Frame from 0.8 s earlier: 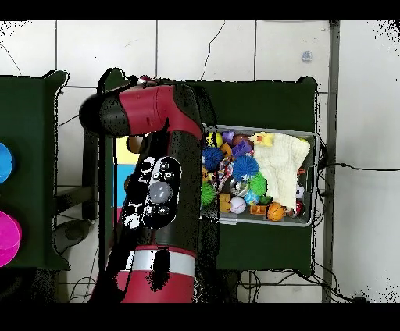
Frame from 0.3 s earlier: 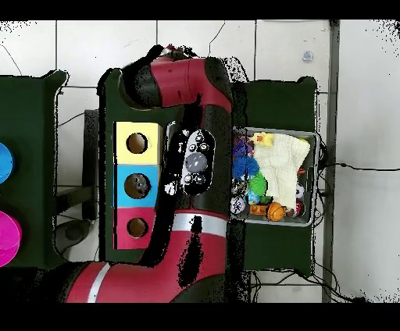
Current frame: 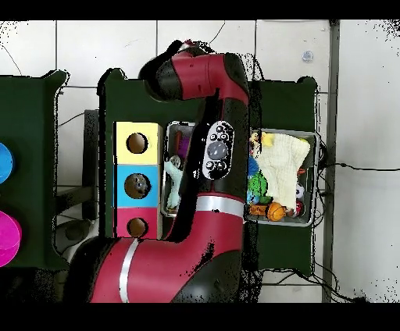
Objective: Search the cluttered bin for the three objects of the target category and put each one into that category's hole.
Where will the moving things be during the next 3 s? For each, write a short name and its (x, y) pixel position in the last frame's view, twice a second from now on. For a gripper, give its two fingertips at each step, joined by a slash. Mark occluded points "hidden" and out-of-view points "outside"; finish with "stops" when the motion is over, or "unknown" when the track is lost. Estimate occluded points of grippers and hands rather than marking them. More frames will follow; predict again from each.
gripper: (201, 45)/(212, 54) (197, 53)/(207, 60) (184, 55)/(195, 61) (190, 52)/(201, 57) (198, 62)/(209, 67) (198, 92)/(208, 97) (196, 104)/(207, 109)

